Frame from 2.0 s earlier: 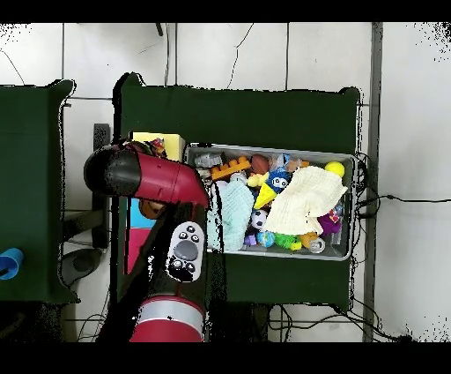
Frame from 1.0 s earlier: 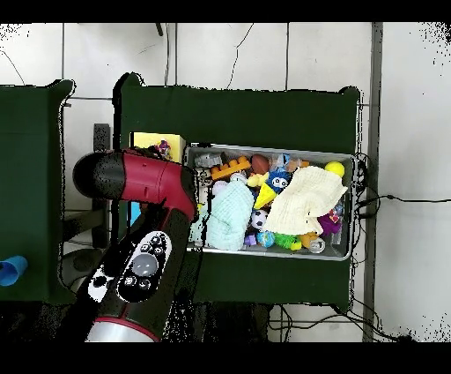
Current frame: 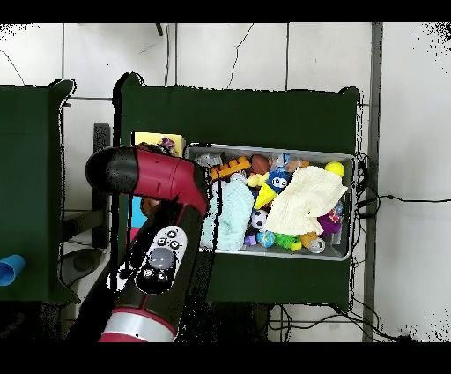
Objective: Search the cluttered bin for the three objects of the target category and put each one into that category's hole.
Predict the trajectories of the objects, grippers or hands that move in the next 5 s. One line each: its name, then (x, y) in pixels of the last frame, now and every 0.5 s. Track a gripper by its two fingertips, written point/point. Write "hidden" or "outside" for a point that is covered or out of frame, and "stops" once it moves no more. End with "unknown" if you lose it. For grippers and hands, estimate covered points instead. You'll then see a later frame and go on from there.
multicolored candy bag: (166, 149) (166, 148) (166, 148) (164, 149) (159, 153) (156, 157) stops
gripper: (170, 155)/(170, 155) (170, 152)/(170, 152) (169, 151)/(169, 151) (165, 154)/(165, 154) (158, 162)/(158, 162) (156, 163)/(156, 163) (155, 162)/(158, 163) (154, 161)/(159, 163) (153, 160)/(159, 163) (145, 163)/(154, 167) (137, 164)/(151, 171)

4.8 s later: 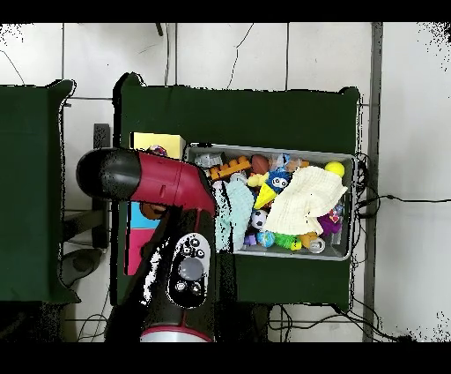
gripper: (137, 164)/(151, 170) (145, 165)/(160, 172) (178, 164)/(192, 171) (205, 166)/(219, 174) (211, 185)/(225, 193) (217, 214)/(231, 222) (242, 229)/(255, 237) (258, 237)/(270, 246) (261, 237)/(273, 245) (262, 242)/(273, 249) (267, 248)/(278, 255)

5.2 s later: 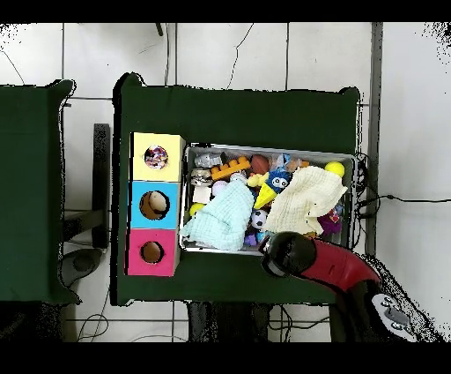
gripper: (270, 248)/(281, 255) (279, 241)/(290, 247) (283, 232)/(294, 238) (284, 234)/(295, 240) (291, 236)/(303, 242) (296, 231)/(308, 238) (294, 227)/(305, 234) (293, 223)/(305, 230) (294, 221)/(305, 227) (299, 219)/(300, 219) (298, 219)/(298, 219)

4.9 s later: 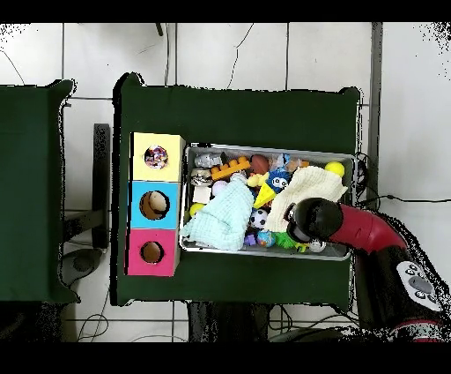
cream knitted cloth: (304, 200) (302, 199) (281, 200) (262, 202) (255, 203) stops
gripper: (299, 219)/(299, 219) (276, 221)/(276, 221) (242, 216)/(242, 216) (220, 210)/(220, 210) (205, 208)/(217, 214) (201, 209)/(214, 215) (234, 217)/(247, 224) (269, 212)/(281, 219) (287, 204)/(299, 210) (299, 200)/(312, 207) (313, 203)/(325, 210)

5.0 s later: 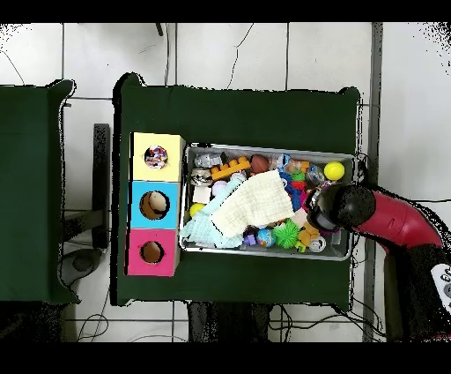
gripper: (313, 203)/(325, 210) (314, 211)/(326, 218) (315, 214)/(327, 221) (323, 216)/(334, 223) (331, 209)/(342, 217) (334, 202)/(346, 209) (329, 189)/(341, 195) (318, 188)/(330, 194) (318, 188)/(329, 195) (318, 188)/(329, 195) (324, 190)/(324, 190)

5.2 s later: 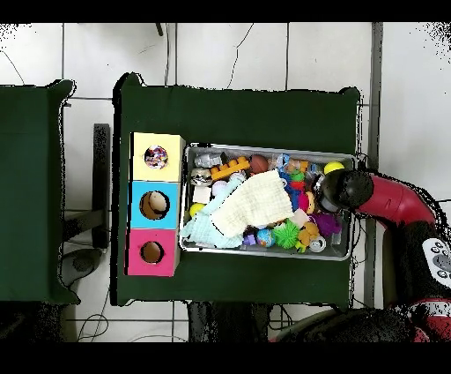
multicolored candy bag: hidden hidden (297, 195) (283, 201) (262, 201) (246, 199) hidden hidden (195, 201) (183, 188) (176, 181)
gripper: (324, 190)/(324, 190) (318, 195)/(318, 195) (298, 201)/(298, 201) (283, 208)/(283, 208) (262, 209)/(262, 209) (235, 207)/(235, 207) (216, 207)/(216, 207) (206, 196)/(206, 196) (197, 186)/(197, 186) (186, 176)/(186, 176) (179, 172)/(179, 172)

